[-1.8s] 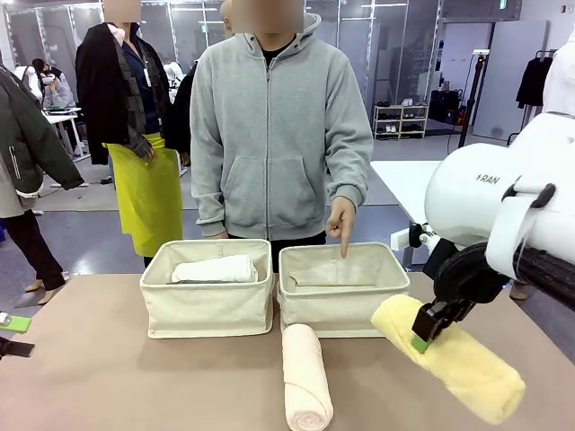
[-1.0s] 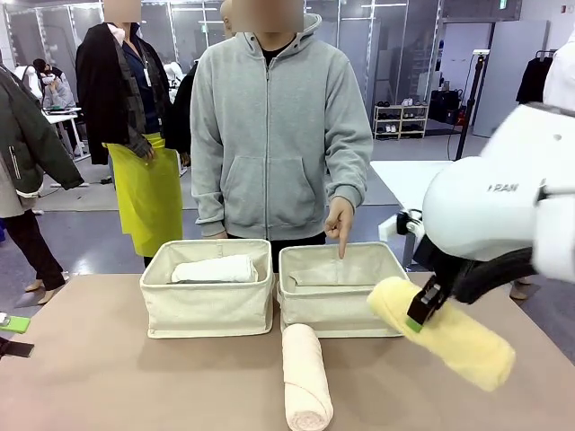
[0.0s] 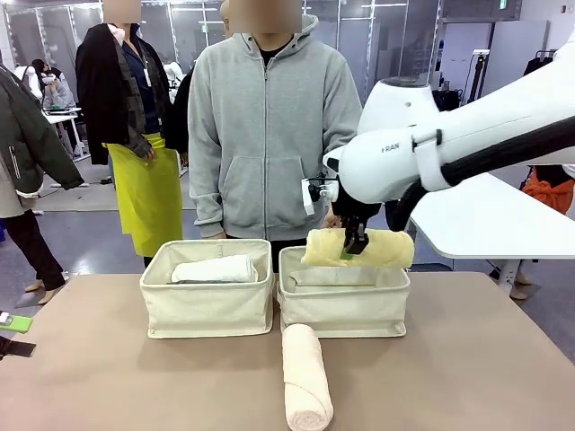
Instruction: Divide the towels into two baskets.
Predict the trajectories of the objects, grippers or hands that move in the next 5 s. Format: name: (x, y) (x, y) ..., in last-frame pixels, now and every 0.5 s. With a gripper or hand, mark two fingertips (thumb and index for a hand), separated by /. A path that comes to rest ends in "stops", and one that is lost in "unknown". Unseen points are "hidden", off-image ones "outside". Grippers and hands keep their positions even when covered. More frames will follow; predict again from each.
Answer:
rolled yellow towel: (358, 249) (346, 253) (339, 259) (338, 269) (332, 286) stops
robot's right gripper: (343, 246)/(344, 258) (330, 250)/(331, 260) (324, 256)/(326, 267) (328, 254)/(330, 271) (327, 247)/(330, 268) (327, 248)/(330, 269) (327, 248)/(330, 269) (348, 235)/(349, 256) (429, 259)/(421, 271) (511, 288)/(514, 273) (545, 328)/(559, 299)

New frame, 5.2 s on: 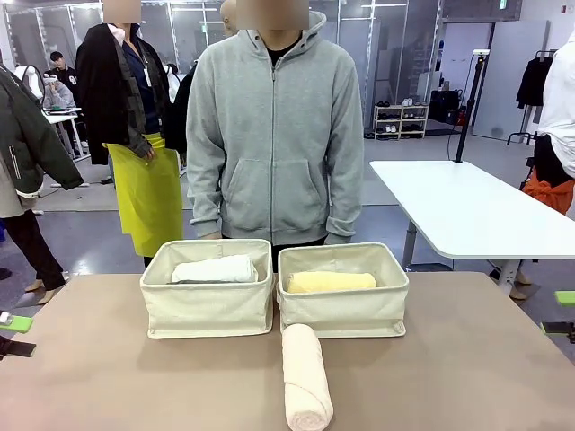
hand on the left: (220, 253)/(212, 265) (222, 218)/(208, 235) (228, 217)/(214, 240) (230, 220)/(218, 247) (220, 219)/(211, 246) (213, 220)/(205, 248) (211, 223)/(202, 251) (213, 224)/(204, 253) stops
hand on the right: outside outside (346, 257)/(351, 269) (346, 257)/(351, 269) (328, 258)/(333, 270) (323, 258)/(329, 269) (328, 257)/(333, 268) (325, 257)/(330, 268) outside outside outside
robot's right gripper: (542, 329)/(555, 300) (548, 326)/(561, 298) (547, 326)/(560, 298) (543, 326)/(557, 298) (466, 315)/(473, 286) (401, 328)/(394, 300) (362, 344)/(336, 319) (339, 362)/(302, 345) (323, 372)/(285, 359) (311, 385)/(278, 377) (302, 385)/(282, 381)

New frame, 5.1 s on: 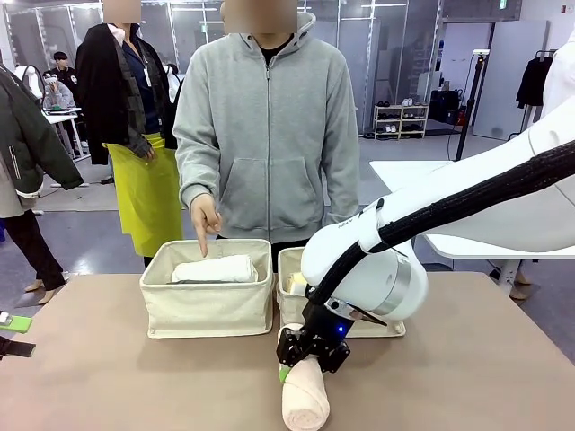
rolled pale pink towel: (303, 377) (311, 347) (326, 332) (331, 329) (312, 302) (261, 265) (221, 263) (212, 258) (214, 270) (218, 288) (218, 290)
robot's right gripper: (300, 383)/(284, 380) (308, 350)/(292, 352) (330, 333)/(324, 346) (330, 333)/(326, 347) (319, 301)/(320, 317) (256, 240)/(261, 253) (218, 253)/(222, 265) (215, 248)/(220, 266) (214, 247)/(219, 274) (214, 237)/(219, 268) (215, 241)/(219, 271)

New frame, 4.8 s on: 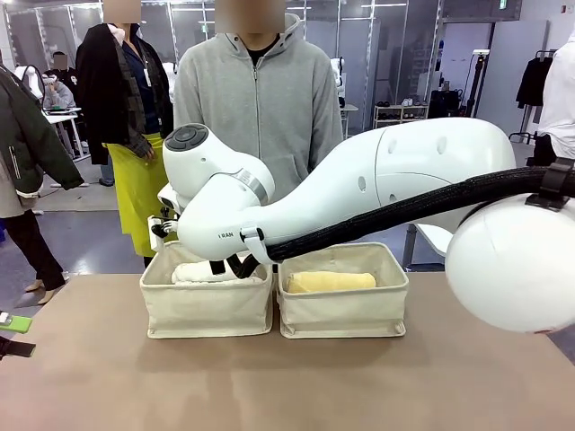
robot's right gripper: (215, 240)/(219, 271) (215, 240)/(219, 271) (214, 238)/(217, 269) (243, 238)/(238, 270) (277, 253)/(266, 283) (277, 253)/(266, 283) (290, 260)/(275, 287) (349, 273)/(326, 284) (471, 307)/(467, 282) outside outside

